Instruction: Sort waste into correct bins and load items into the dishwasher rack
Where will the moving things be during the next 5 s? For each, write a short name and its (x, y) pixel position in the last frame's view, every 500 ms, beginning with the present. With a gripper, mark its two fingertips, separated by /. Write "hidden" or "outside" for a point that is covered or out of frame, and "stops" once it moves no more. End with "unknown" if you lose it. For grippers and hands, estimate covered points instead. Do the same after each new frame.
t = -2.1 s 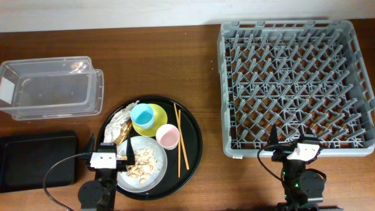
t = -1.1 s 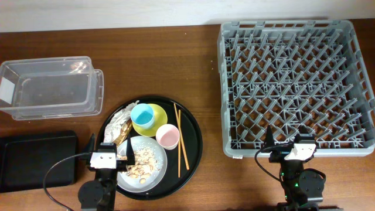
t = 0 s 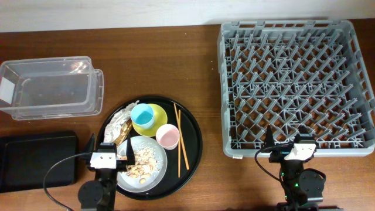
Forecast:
robot's left gripper: (92, 134)/(126, 134) (92, 134)/(126, 134) (92, 134)/(126, 134) (92, 134)/(126, 134) (92, 134)/(126, 134) (92, 134)/(126, 134) (119, 126)/(151, 146) (118, 121)/(147, 123) (107, 140)/(129, 133) (108, 132)/(123, 125) (98, 127)/(111, 118)

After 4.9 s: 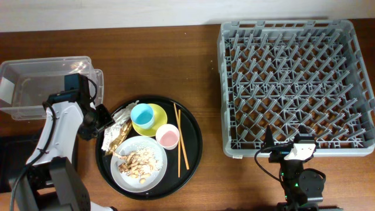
crumpled white napkin: (118, 125) (118, 125) (118, 122) (110, 103) (34, 54) (60, 92) stops
gold foil wrapper: (120, 137) (120, 138) (116, 139) (104, 124) hidden (67, 87) stops
robot's left gripper: (95, 132)/(109, 123) (113, 128)/(127, 122) (121, 130)/(121, 130) (108, 108)/(108, 108) (48, 65)/(48, 65) (48, 87)/(63, 71) (64, 135)/(86, 109) stops
robot's right gripper: (269, 126)/(300, 127) (269, 126)/(300, 127) (269, 126)/(300, 127) (269, 126)/(300, 127) (269, 126)/(300, 127) (269, 126)/(300, 127) (269, 126)/(300, 127) (248, 164)/(256, 135) (191, 145)/(217, 122) (142, 153)/(161, 135) (155, 144)/(157, 142)

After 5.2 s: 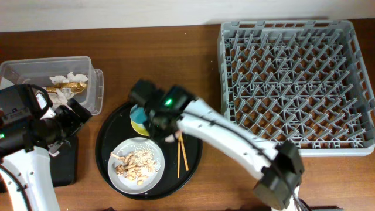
pink cup: (170, 130) (254, 45) (254, 54) (254, 64) (254, 70) stops
blue cup: (142, 115) (142, 115) (142, 115) (142, 115) (142, 115) hidden hidden (272, 76) (267, 87) (272, 93) (273, 95)
robot's right gripper: (161, 130)/(161, 130) (256, 39)/(256, 39) (257, 59)/(257, 61) (263, 51)/(277, 55) (255, 67)/(255, 67) (129, 109)/(144, 96) (129, 123)/(129, 123) (283, 60)/(283, 60) (276, 80)/(276, 80) (299, 80)/(301, 82) (283, 80)/(283, 80)

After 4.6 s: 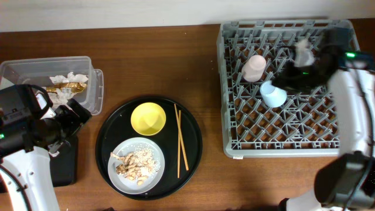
yellow bowl: (148, 119) (148, 119) (148, 119) (145, 97) (278, 48) (303, 60) (306, 79) (307, 83) stops
wooden chopstick: (181, 137) (181, 137) (181, 137) (181, 137) (181, 137) (181, 137) (181, 137) (181, 137) (182, 137) (184, 138) (185, 126)
robot's right gripper: (271, 82)/(271, 83) (262, 73)/(269, 75) (121, 135)/(134, 123) (128, 112)/(128, 112) (307, 28)/(307, 28) (308, 52)/(308, 54) (325, 47)/(338, 59) (172, 119)/(186, 113) (177, 135)/(181, 133) (183, 143)/(193, 138) (190, 153)/(192, 151)

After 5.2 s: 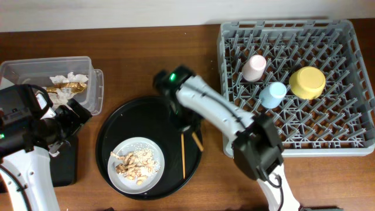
wooden chopstick: (186, 120) (233, 92) (234, 100) stops
wooden chopstick: (183, 145) (183, 145) (184, 145) (198, 136) (242, 94) (237, 101) (235, 104) stops
light gray plate: (136, 166) (136, 166) (136, 166) (135, 166) (135, 166) (135, 166) (135, 166) (135, 166) (119, 161) (84, 150) (52, 141)
rice and peanut shell scraps: (136, 165) (136, 165) (136, 165) (135, 166) (135, 166) (135, 166) (135, 166) (135, 166) (119, 162) (84, 153) (53, 154)
round black tray: (149, 147) (149, 147) (148, 147) (148, 148) (148, 148) (148, 148) (148, 148) (148, 148) (147, 149) (145, 152) (144, 153)
robot's left gripper: (64, 136)/(86, 110) (64, 136)/(86, 110) (64, 136)/(86, 110) (64, 136)/(86, 110) (64, 136)/(86, 110) (64, 136)/(86, 110) (125, 153)/(156, 142) (153, 164)/(166, 162) (155, 165)/(155, 165) (116, 123)/(116, 123) (62, 114)/(62, 114)
robot's right gripper: (192, 131)/(192, 131) (237, 87)/(245, 87) (173, 132)/(181, 129) (187, 123)/(187, 123) (230, 71)/(238, 70) (348, 70)/outside (352, 72)/outside stops

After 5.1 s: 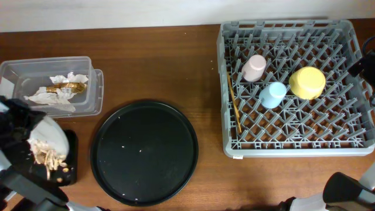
light gray plate: (47, 139) (49, 130) (90, 134) (114, 143) (138, 151) (148, 155) (148, 155) (205, 113) (262, 63) (248, 57) (246, 58)
rice and peanut shell scraps: (48, 157) (44, 166) stops
robot's left gripper: (46, 113)/(46, 113) (10, 115)/(10, 115) (81, 111)/(81, 111) (159, 145)/(176, 142) (44, 161)/(68, 130) stops
robot's right gripper: (352, 72)/outside (352, 72)/outside (352, 72)/outside (352, 72)/outside (352, 71)/outside (176, 116)/(199, 108) (163, 148)/(175, 146) (181, 138)/(181, 138) (282, 71)/(282, 71) (237, 42)/(266, 44) (261, 47)/(261, 47)

